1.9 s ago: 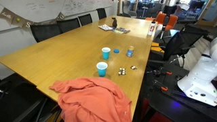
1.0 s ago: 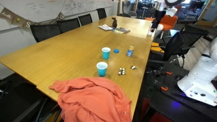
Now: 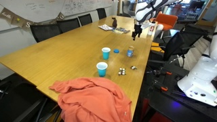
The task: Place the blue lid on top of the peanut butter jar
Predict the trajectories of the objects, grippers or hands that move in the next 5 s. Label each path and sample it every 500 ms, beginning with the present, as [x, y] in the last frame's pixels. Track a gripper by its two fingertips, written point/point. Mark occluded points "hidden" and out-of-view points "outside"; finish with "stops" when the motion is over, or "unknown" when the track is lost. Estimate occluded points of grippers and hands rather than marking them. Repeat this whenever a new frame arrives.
gripper: [138, 37]/[134, 40] [135, 38]/[130, 41] [128, 41]/[123, 43] [123, 43]/[118, 45] [121, 46]/[116, 47] [119, 47]/[114, 48] [118, 48]/[114, 49] [118, 49]/[114, 50] stops

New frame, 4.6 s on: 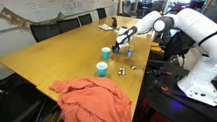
blue jar lid: [116, 51] [117, 47] [117, 43] [119, 40] [125, 39] [130, 38] [133, 40] [135, 44] [134, 46] [132, 47] [132, 47]
gripper: [118, 50]/[113, 52] [118, 50]/[114, 52] [117, 47]/[113, 48] [120, 37]/[117, 38] [129, 35]/[125, 36] [134, 37]/[131, 38] [134, 38]/[131, 40] [135, 43]/[132, 45] [136, 45]/[132, 47] [133, 46]/[130, 48] [133, 46]/[130, 47]

